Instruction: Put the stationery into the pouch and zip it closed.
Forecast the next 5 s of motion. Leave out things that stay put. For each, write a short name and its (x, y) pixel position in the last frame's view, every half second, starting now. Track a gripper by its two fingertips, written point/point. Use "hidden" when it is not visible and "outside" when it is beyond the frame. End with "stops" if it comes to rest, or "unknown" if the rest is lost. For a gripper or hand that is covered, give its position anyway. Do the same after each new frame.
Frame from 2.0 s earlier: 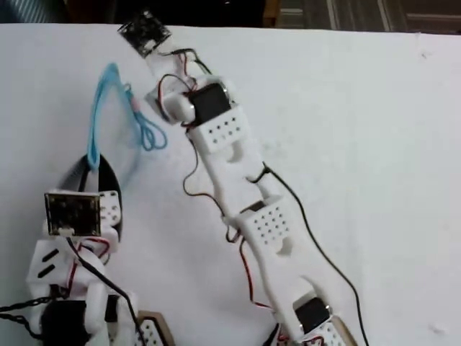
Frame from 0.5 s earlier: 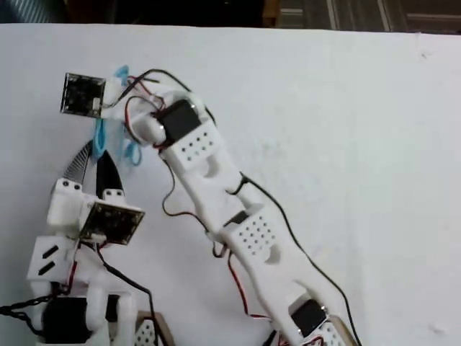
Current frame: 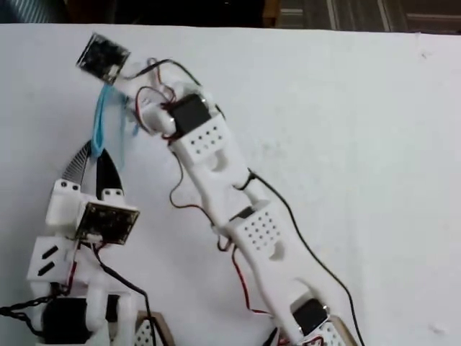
blue mesh zipper pouch: (112, 123) (120, 121) (129, 120) stops
left gripper: (91, 141)/(102, 147) (95, 144)/(105, 148) (99, 148)/(109, 149) (98, 148)/(109, 149) stops
right gripper: (132, 108)/(144, 94) (139, 98)/(148, 87) (143, 91)/(150, 84) (149, 96)/(156, 88) (155, 100)/(163, 92) (157, 105)/(164, 97) (152, 109)/(158, 102) (154, 110)/(159, 103) (154, 110)/(159, 103) (152, 107)/(156, 101) (147, 100)/(152, 94)

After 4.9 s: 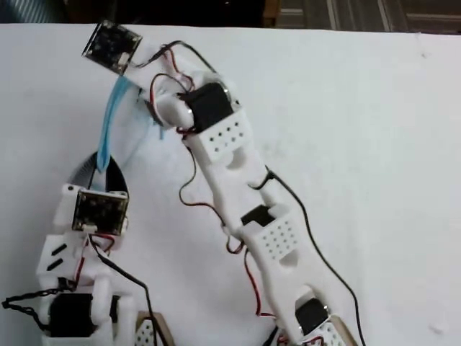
right gripper: (148, 100)/(152, 94) (145, 100)/(150, 94) (153, 104)/(158, 97) (161, 108)/(167, 100) (158, 109)/(163, 102) (155, 110)/(159, 103) (150, 111)/(154, 105) (138, 114)/(142, 108) (126, 117)/(130, 111) (114, 127)/(117, 121) (116, 127)/(120, 121)

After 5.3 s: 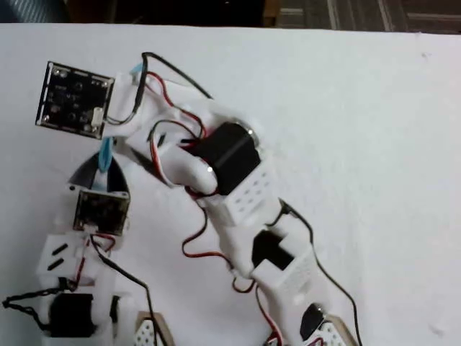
left gripper: (99, 151)/(110, 154) (99, 151)/(110, 154) (99, 151)/(110, 154) (99, 151)/(110, 154) (99, 151)/(110, 154) (97, 153)/(108, 154) (95, 155)/(106, 156) (94, 157)/(105, 158) (94, 163)/(105, 164) (94, 162)/(104, 163) (94, 157)/(104, 158)
right gripper: (116, 126)/(120, 120) (118, 126)/(122, 120) (119, 125)/(122, 120) (117, 123)/(121, 118) (112, 127)/(116, 121) (106, 132)/(109, 126) (99, 137)/(102, 131) (91, 144)/(94, 138) (83, 146)/(87, 139) (59, 153)/(64, 143) (27, 162)/(33, 149)

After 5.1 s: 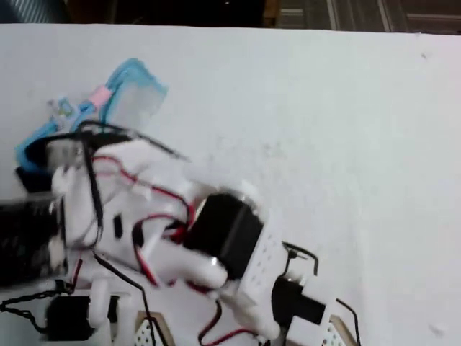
blue mesh zipper pouch: (128, 123) (127, 108) (122, 119) (114, 147) (111, 147) (112, 136) (111, 132) (109, 133) (112, 132) (123, 130) (130, 131)
left gripper: (94, 156)/(104, 157) (92, 157)/(103, 155) (90, 158)/(102, 157) (88, 160)/(101, 161) (92, 161)/(103, 163) (97, 156)/(108, 159) (100, 153)/(111, 157) (102, 152)/(112, 156) (105, 155)/(115, 159) (109, 164)/(120, 166) (110, 172)/(122, 173)
right gripper: (21, 164)/(27, 150) (6, 208)/(11, 194) (9, 189)/(14, 175) (25, 127)/(30, 114) (13, 138)/(18, 126) (4, 158)/(9, 146) (12, 177)/(16, 166) (31, 196)/(35, 185) (36, 227)/(40, 215) (20, 279)/(24, 264) (6, 298)/(10, 280)

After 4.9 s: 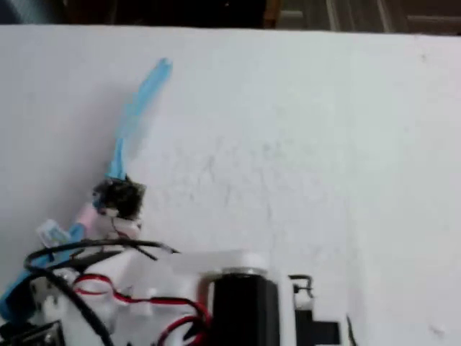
blue mesh zipper pouch: (133, 128) (118, 147) (103, 165) (97, 178) (95, 186) (89, 187) (87, 187) stops
left gripper: (112, 171)/(124, 172) (101, 176)/(114, 177) (90, 181)/(105, 182) (84, 182)/(100, 184) (79, 180)/(92, 181) (68, 179)/(81, 180) (65, 179)/(78, 180) stops
right gripper: (7, 320)/(11, 303) (4, 209)/(7, 189) (1, 98)/(4, 76) (24, 60)/(28, 43) (83, 77)/(89, 68) (155, 101)/(161, 93) (188, 133)/(196, 115) (149, 149)/(155, 129) (94, 161)/(97, 141) (84, 156)/(88, 138) (84, 134)/(88, 123)

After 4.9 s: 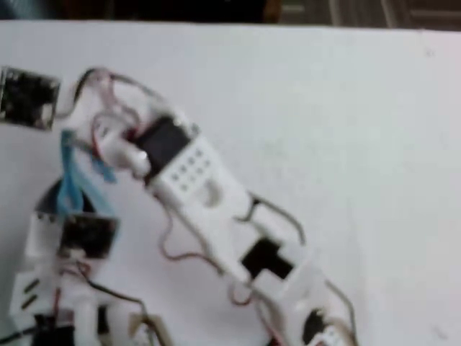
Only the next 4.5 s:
right gripper: (84, 133)/(88, 122) (86, 136)/(89, 125) (91, 147)/(94, 137) (95, 157)/(96, 146) (95, 160)/(96, 148) (90, 144)/(92, 135) (86, 144)/(88, 136) (82, 149)/(84, 141) (83, 155)/(85, 145) (102, 159)/(104, 147)

